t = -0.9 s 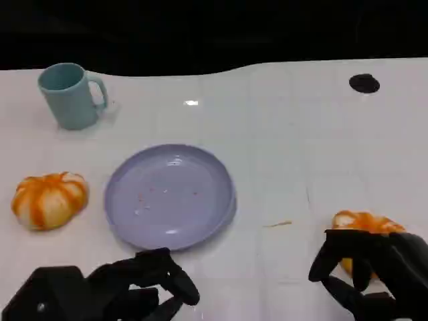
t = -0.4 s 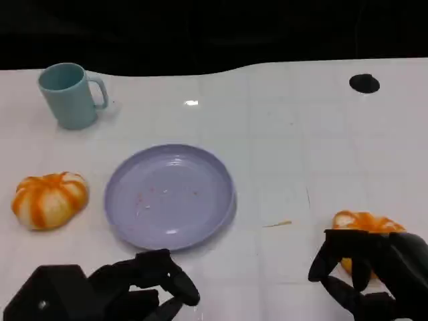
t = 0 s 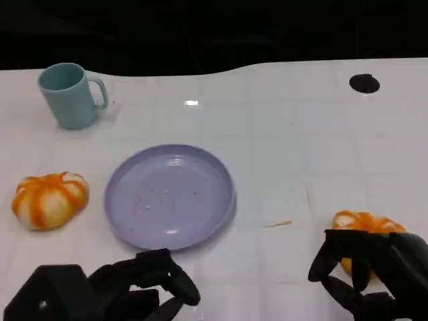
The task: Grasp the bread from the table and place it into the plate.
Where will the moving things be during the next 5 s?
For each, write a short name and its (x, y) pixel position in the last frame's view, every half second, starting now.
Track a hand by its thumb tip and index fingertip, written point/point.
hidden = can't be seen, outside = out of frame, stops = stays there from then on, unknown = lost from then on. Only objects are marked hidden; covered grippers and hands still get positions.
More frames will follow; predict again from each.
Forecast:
orange-striped bread bun: (368, 245) (368, 245) (368, 245) (368, 245) (368, 245) (365, 242) (354, 232) (338, 218) (322, 204) (282, 196) (236, 188)
left robot hand: (180, 301)/(196, 301) (180, 301)/(196, 301) (179, 300)/(194, 300) (180, 301)/(194, 301) (182, 301)/(197, 301) (185, 301)/(200, 302) (187, 300)/(202, 301) (189, 298)/(204, 299) (191, 297)/(206, 297) (195, 300)/(211, 301) (200, 305)/(215, 305)
right robot hand: (324, 280)/(312, 278) (328, 273)/(308, 265) (338, 265)/(316, 220) (349, 279)/(330, 210) (356, 284)/(338, 210) (353, 278)/(335, 217) (340, 266)/(323, 215) (321, 250)/(309, 207) (303, 235)/(294, 198) (264, 224)/(254, 190) (220, 214)/(209, 181)

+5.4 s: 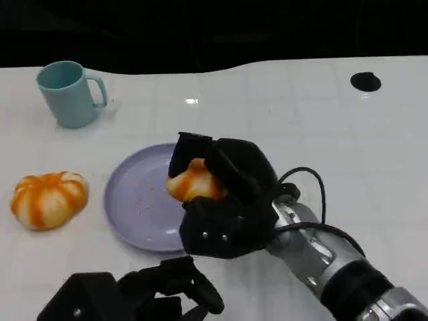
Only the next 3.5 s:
orange-striped bread bun: (199, 183) (192, 199) (189, 206) stops
left robot hand: (204, 308)/(219, 309) (203, 309)/(219, 309) (201, 307)/(217, 307) (197, 302)/(213, 302) (195, 299)/(210, 299) (194, 298)/(209, 298) (192, 298)/(206, 299) (186, 299)/(201, 300)
right robot hand: (185, 206)/(172, 174) (174, 213)/(157, 165) (175, 220)/(154, 157) (199, 226)/(175, 162) (239, 238)/(216, 196) (289, 250)/(272, 239) (328, 265)/(313, 265) (337, 275)/(323, 275)

